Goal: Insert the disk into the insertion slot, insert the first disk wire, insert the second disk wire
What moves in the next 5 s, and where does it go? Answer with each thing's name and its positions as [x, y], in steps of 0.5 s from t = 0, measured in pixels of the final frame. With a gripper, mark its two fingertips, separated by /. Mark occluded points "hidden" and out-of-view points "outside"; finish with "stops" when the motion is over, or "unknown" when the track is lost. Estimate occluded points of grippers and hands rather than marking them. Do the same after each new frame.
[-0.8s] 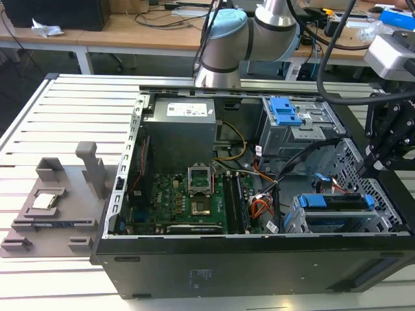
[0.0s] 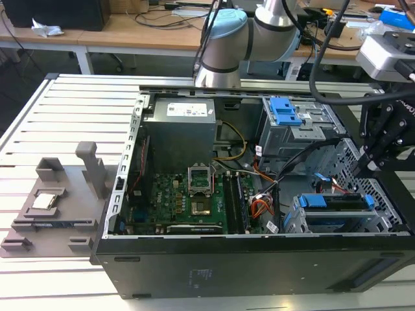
gripper: [365, 172]/[365, 172] [350, 173]/[350, 173] [332, 168]/[333, 169] [332, 172]/[332, 172] [328, 174]/[328, 174] [329, 174]/[330, 175] [327, 174]/[334, 183] [324, 173]/[331, 182] [324, 178]/[331, 186] [325, 180]/[332, 189] [327, 183]/[330, 187]

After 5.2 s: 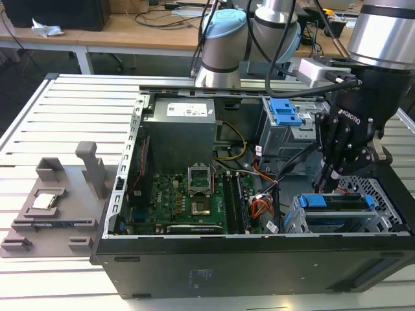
gripper: [328, 184]/[329, 186] [329, 185]/[331, 187] [335, 187]/[337, 189] [334, 188]/[336, 191] [335, 191]/[337, 194] [338, 190]/[339, 193] stops

